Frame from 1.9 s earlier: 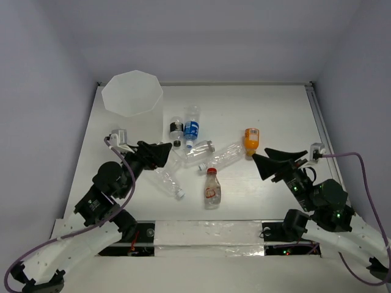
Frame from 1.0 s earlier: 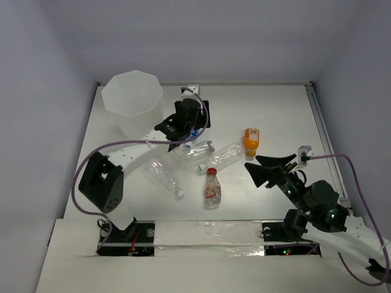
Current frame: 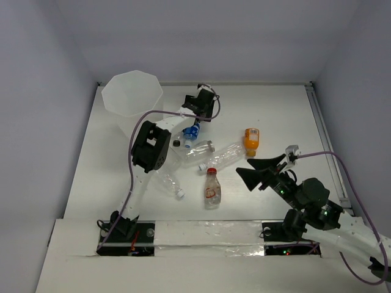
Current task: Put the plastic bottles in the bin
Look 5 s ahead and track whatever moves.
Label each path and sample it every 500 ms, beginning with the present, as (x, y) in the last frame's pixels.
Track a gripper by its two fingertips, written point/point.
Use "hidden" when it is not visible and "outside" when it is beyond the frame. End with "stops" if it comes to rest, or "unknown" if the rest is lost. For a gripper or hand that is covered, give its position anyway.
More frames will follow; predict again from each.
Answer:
blue-label plastic bottle: (192, 126) (196, 121) (176, 88) (141, 71) (127, 77) (130, 88) hidden (136, 110) stops
clear bottle with white cap: (165, 177) (165, 177) (165, 177) (165, 177) (165, 177) (164, 180) (163, 182) (167, 173) (169, 118) (148, 75) (135, 78)
clear jar with silver lid: (168, 157) (168, 157) (168, 157) (168, 157) (168, 157) (168, 157) (167, 157) (162, 161) (160, 164) (156, 168) (153, 170)
left gripper: (186, 100)/(208, 110) (189, 98)/(208, 104) (167, 59)/(185, 65) (126, 37)/(145, 46) (113, 44)/(129, 55) (107, 62)/(126, 58) (106, 59)/(126, 57) (97, 101)/(124, 95) (112, 142)/(142, 143) (119, 150)/(150, 153) (123, 146)/(151, 155)
right gripper: (236, 169)/(247, 159) (232, 167)/(240, 161) (203, 173)/(212, 164) (170, 185)/(169, 169) (157, 188)/(145, 170) (154, 187)/(138, 170) (153, 191)/(137, 175) (159, 182)/(146, 164) (157, 121)/(171, 107) (134, 74)/(152, 65) (118, 66)/(137, 57)

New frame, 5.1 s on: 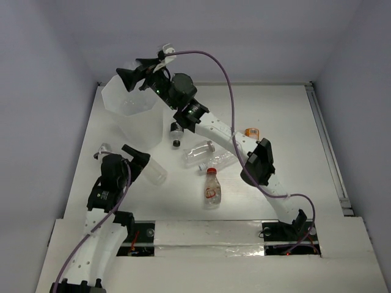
clear bottle with white cap: (134, 84) (132, 107) stops
clear jar with silver lid: (153, 170) (155, 169) (154, 170) (153, 162) (155, 158) (133, 118) (127, 85) (129, 95) (134, 107) stops
red-capped plastic bottle: (212, 189) (212, 189) (212, 189) (212, 189) (212, 189) (211, 188) (210, 191) (211, 188) (197, 156) (174, 102) (143, 74)
left gripper: (124, 145)/(150, 156) (132, 143)/(153, 157) (141, 146)/(159, 161) (136, 145)/(157, 155) (133, 142)/(159, 149) (106, 113)/(140, 110) (112, 71)/(136, 80) (103, 73)/(131, 64) (105, 86)/(129, 82) (107, 139)/(128, 131) (115, 151)/(133, 144)
right gripper: (117, 69)/(136, 59) (142, 93)/(148, 88) (177, 136)/(191, 124) (206, 173)/(225, 165) (209, 189)/(225, 186) (206, 191)/(221, 189) (206, 195)/(220, 189) (208, 193)/(222, 185) (192, 163)/(208, 153) (167, 112)/(186, 102) (136, 83)/(151, 74)

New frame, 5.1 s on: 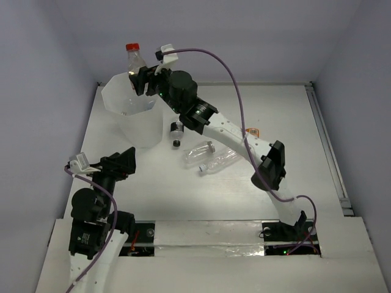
red-capped plastic bottle: (137, 68) (137, 84) (137, 101) (137, 104) stops
ribbed clear bottle with white cap: (222, 159) (222, 159) (222, 158) (222, 158) (222, 158) (222, 158) (222, 158) (223, 158) (224, 159) (219, 124) (131, 67)
orange plastic bottle: (251, 142) (251, 142) (251, 142) (251, 142) (251, 142) (255, 141) (269, 136) (284, 130) (291, 125) (294, 120) (250, 129)
clear jar with silver lid: (199, 152) (199, 152) (199, 152) (199, 152) (199, 152) hidden hidden hidden hidden (205, 165) (205, 165)
left gripper: (117, 153)/(134, 147) (127, 152)/(143, 149) (141, 150)/(154, 151) (170, 147)/(186, 154) (190, 143)/(214, 159) (206, 135)/(233, 152) (222, 132)/(246, 151) (230, 134)/(250, 149) (232, 134)/(249, 145) (219, 101)/(237, 113) (112, 45)/(131, 41)
right gripper: (130, 77)/(144, 69) (172, 96)/(184, 86) (243, 120)/(252, 109) (250, 129)/(261, 131) (243, 131)/(257, 132) (248, 132)/(262, 133) (263, 131)/(277, 133) (278, 129)/(292, 133) (288, 129)/(301, 132) (291, 114)/(304, 131) (245, 121)/(264, 120)

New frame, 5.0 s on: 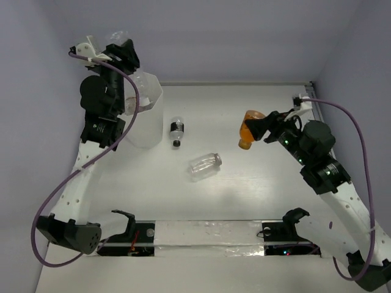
ribbed clear bottle with white cap: (131, 67) (131, 79) (131, 90) (130, 93) stops
orange plastic bottle: (250, 129) (209, 103) (168, 77) (147, 76) (152, 96) stops
clear jar with silver lid: (205, 165) (203, 161) (201, 157) (203, 160) (204, 163) (201, 156) (201, 156) (202, 160) (185, 151) (148, 145) (133, 135)
left gripper: (112, 45)/(131, 41) (105, 51)/(124, 46) (99, 56)/(117, 50) (96, 83)/(116, 75) (141, 108)/(157, 111) (177, 127)/(210, 142) (195, 130)/(224, 150) (199, 138)/(222, 154) (177, 142)/(201, 150) (135, 138)/(165, 138) (118, 128)/(150, 124)
right gripper: (245, 121)/(264, 120) (203, 95)/(222, 93) (161, 69)/(180, 66) (146, 63)/(161, 58) (168, 67)/(175, 63) (232, 105)/(238, 103) (237, 117)/(260, 115) (241, 118)/(264, 115) (208, 121)/(223, 127) (175, 120)/(191, 121) (170, 129)/(185, 129)

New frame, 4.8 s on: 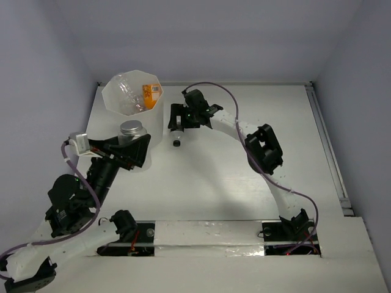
clear jar with silver lid: (134, 144) (131, 121) (119, 99) (112, 88) (112, 90) (114, 94) (116, 98) (119, 98) stops
small black-label bottle: (177, 131) (173, 132) (175, 139) (177, 143) (186, 147) (190, 139) (194, 131) (173, 98) (143, 78) (142, 95) (142, 100)
left gripper: (119, 137)/(150, 135) (116, 114)/(151, 108) (110, 79)/(135, 83) (102, 65)/(124, 71) (99, 71)/(120, 73) (99, 72)/(119, 73) (100, 73)/(119, 72) (86, 111)/(108, 101) (100, 147)/(121, 137) (100, 148)/(122, 139) (103, 148)/(125, 139)
right gripper: (169, 128)/(185, 127) (172, 132)/(185, 132) (173, 140)/(187, 139) (172, 142)/(187, 139) (173, 143)/(188, 140) (177, 133)/(193, 131) (180, 123)/(199, 122) (159, 88)/(180, 82) (129, 68)/(150, 64) (121, 87)/(141, 79) (144, 75)/(161, 66)

